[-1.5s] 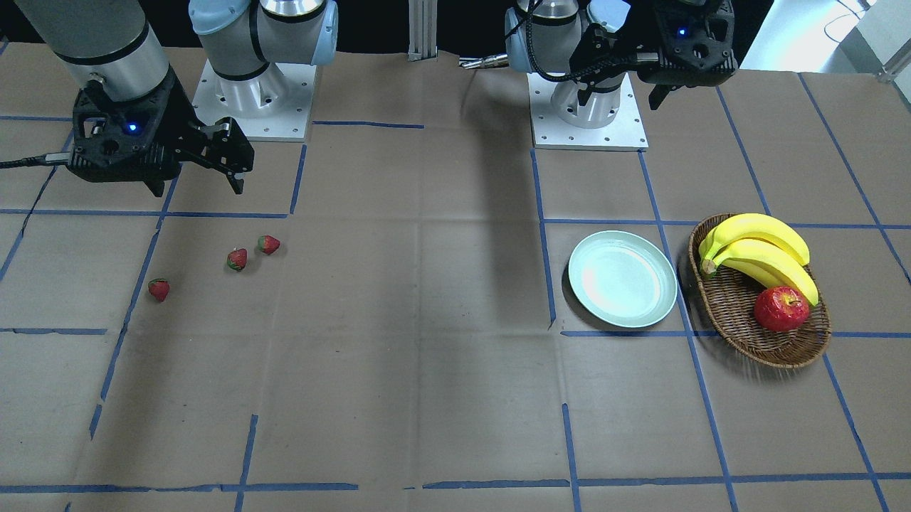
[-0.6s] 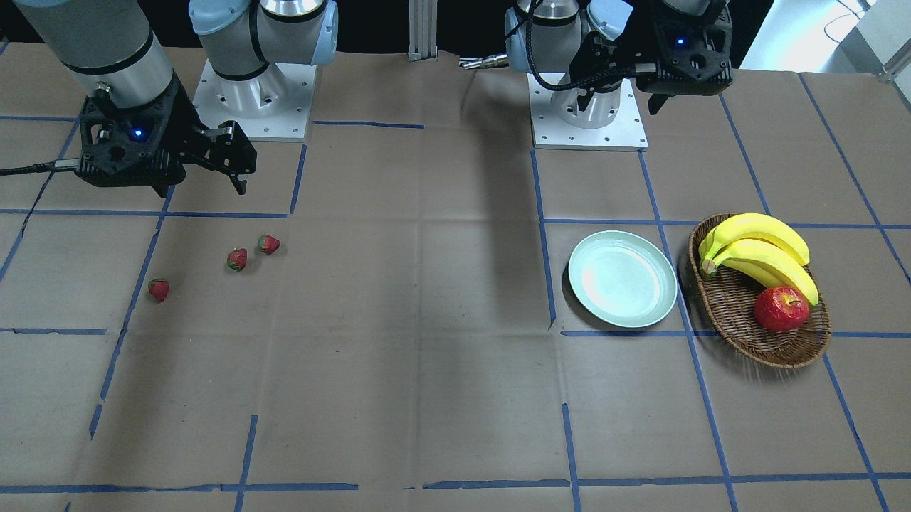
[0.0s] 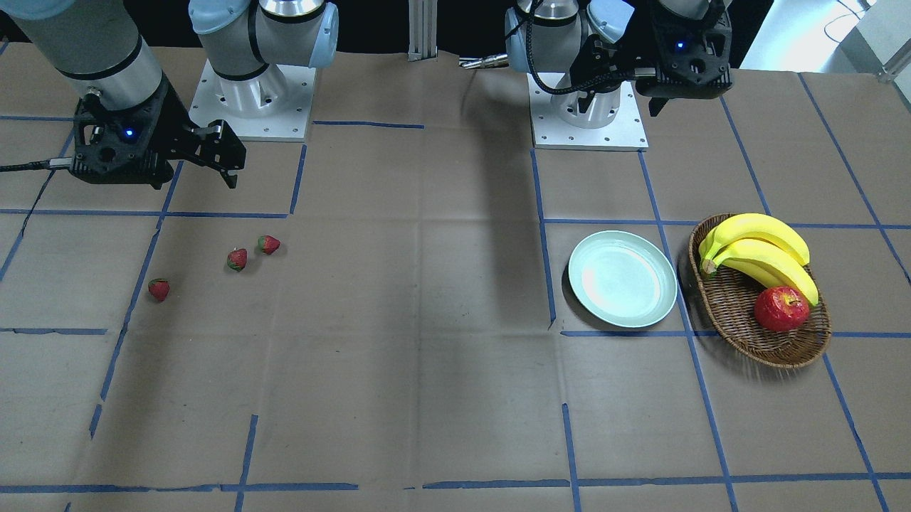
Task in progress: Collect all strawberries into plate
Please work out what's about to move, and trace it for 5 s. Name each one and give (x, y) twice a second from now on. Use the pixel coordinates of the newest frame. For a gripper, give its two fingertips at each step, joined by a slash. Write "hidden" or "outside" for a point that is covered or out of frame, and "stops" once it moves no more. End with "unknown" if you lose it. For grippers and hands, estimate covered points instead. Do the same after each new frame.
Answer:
robot's right gripper: (235, 175)/(169, 175) (261, 192)/(204, 192) (283, 221)/(233, 220) (294, 234)/(248, 231) (292, 251)/(247, 247) (289, 253)/(246, 249) (284, 254)/(254, 251) (278, 255)/(260, 253) (272, 258)/(254, 257) (260, 262)/(239, 261) (360, 296)/(339, 294)

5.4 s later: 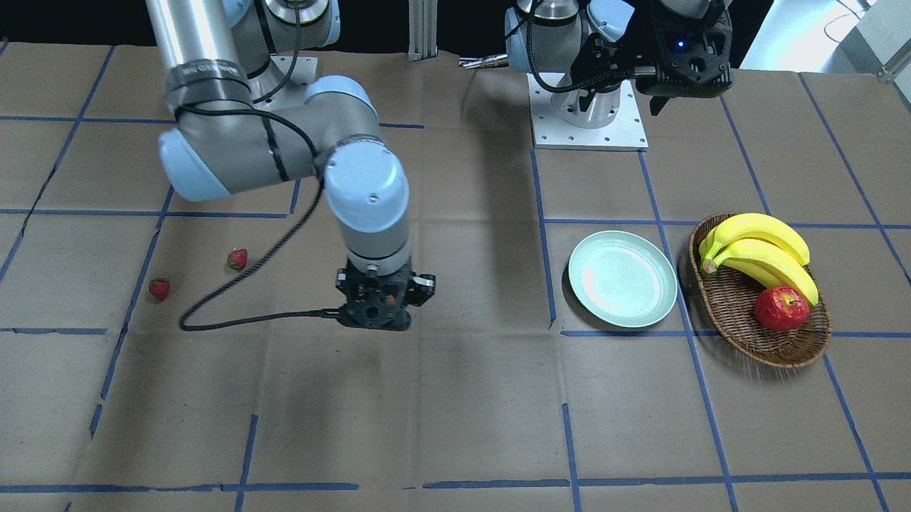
robot's left gripper: (647, 111)/(584, 106) (645, 114)/(583, 109) (643, 116)/(581, 111) (626, 134)/(568, 130) (600, 203)/(544, 199) (522, 279)/(467, 272) (474, 314)/(421, 305) (455, 331)/(406, 322) (448, 337)/(405, 328) (442, 339)/(410, 333) (439, 342)/(411, 336)
robot's right gripper: (445, 331)/(424, 330) (442, 341)/(423, 339) (437, 335)/(414, 334) (427, 315)/(371, 310) (307, 272)/(246, 269) (237, 245)/(182, 241) (259, 256)/(210, 252) (262, 266)/(215, 261) (256, 268)/(225, 265) (246, 271)/(230, 269) (220, 271)/(201, 269)

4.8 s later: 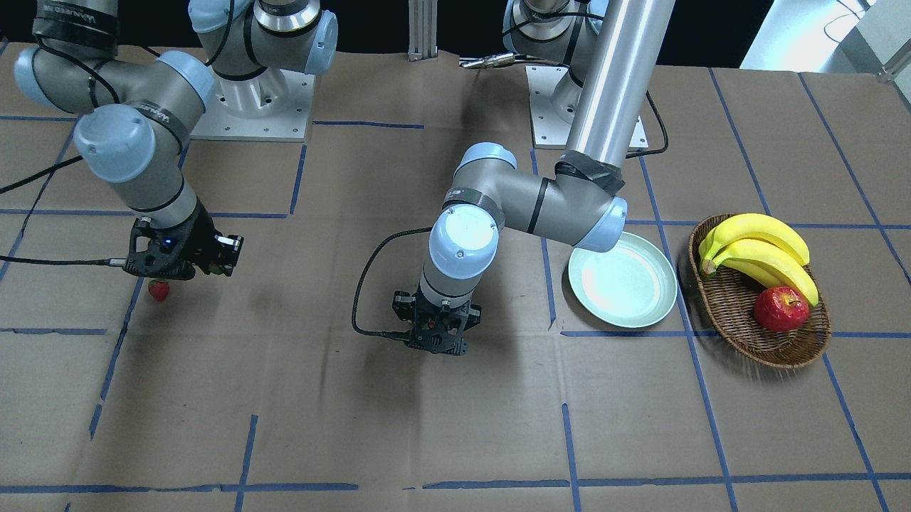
red strawberry: hidden hidden (272, 299) hidden hidden hidden hidden (421, 331) hidden hidden hidden
robot's left gripper: (440, 341)/(411, 335) (437, 343)/(416, 339) (519, 318)/(497, 314) (597, 288)/(577, 283) (635, 287)/(616, 282) (648, 289)/(616, 280) (655, 288)/(606, 276) (619, 293)/(569, 284) (535, 308)/(484, 304) (478, 333)/(425, 329) (458, 343)/(407, 338)
robot's right gripper: (232, 272)/(214, 271) (215, 271)/(195, 270) (241, 287)/(221, 287) (355, 313)/(334, 313) (432, 330)/(413, 330) (433, 338)/(416, 337) (441, 330)/(390, 327) (365, 302)/(304, 300) (232, 295)/(167, 297) (141, 289)/(79, 294) (179, 285)/(126, 289)

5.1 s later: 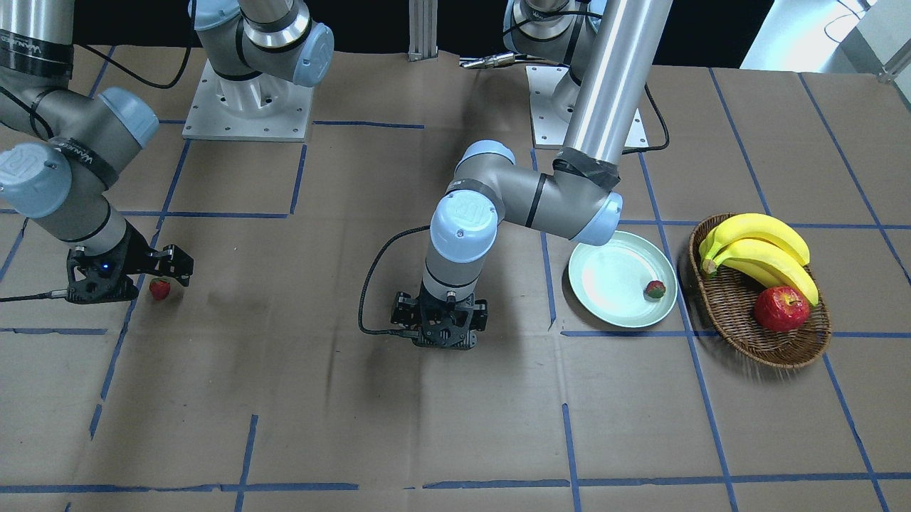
red strawberry: hidden hidden hidden (474, 334) hidden hidden (641, 279) stops
red strawberry: (158, 289) (154, 292) (150, 295) (149, 301) (159, 313) hidden hidden hidden hidden (419, 324) hidden
robot's left gripper: (456, 346)/(405, 340) (443, 350)/(407, 346) (433, 350)/(414, 348) (507, 341)/(488, 338) (596, 306)/(577, 302) (630, 293)/(611, 289) (651, 292)/(604, 282) (649, 291)/(598, 280) (624, 299)/(573, 287) (564, 304)/(511, 296) (486, 326)/(432, 319)
robot's right gripper: (185, 283)/(134, 288) (186, 286)/(147, 289) (169, 296)/(150, 297) (155, 302)/(136, 304) (183, 316)/(162, 317) (326, 314)/(307, 313) (417, 322)/(399, 322) (430, 326)/(412, 326) (428, 331)/(382, 329) (328, 261)/(263, 259) (285, 165)/(216, 165)

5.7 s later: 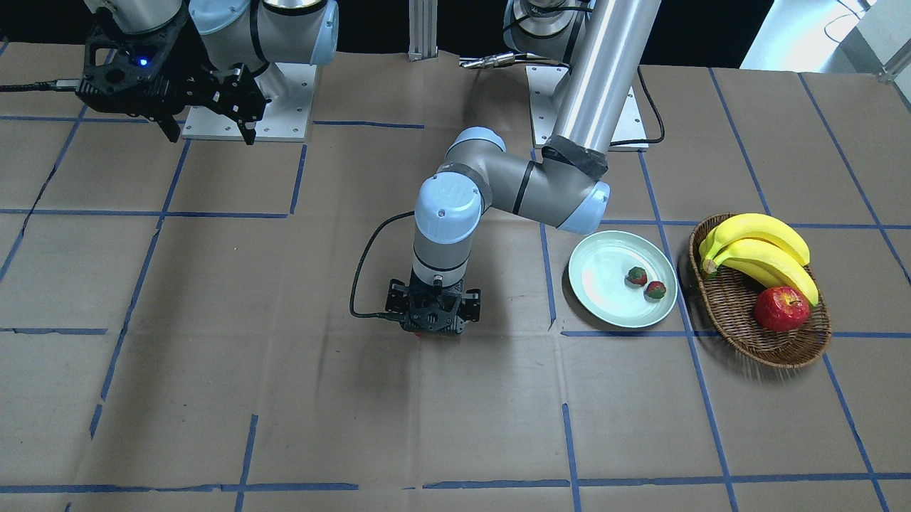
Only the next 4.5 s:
red strawberry: hidden hidden hidden hidden hidden (603, 264) (613, 268) (623, 272) stops
robot's left gripper: (453, 337)/(401, 330) (445, 338)/(399, 332) (430, 339)/(409, 336) (466, 327)/(448, 323) (572, 289)/(555, 284) (613, 279)/(597, 274) (637, 279)/(595, 269) (632, 257)/(578, 247) (605, 188)/(541, 184) (613, 131)/(545, 128)
robot's right gripper: (250, 142)/(181, 139) (247, 152)/(178, 148) (241, 153)/(171, 148) (242, 156)/(172, 152) (244, 161)/(174, 156) (243, 167)/(172, 162) stops

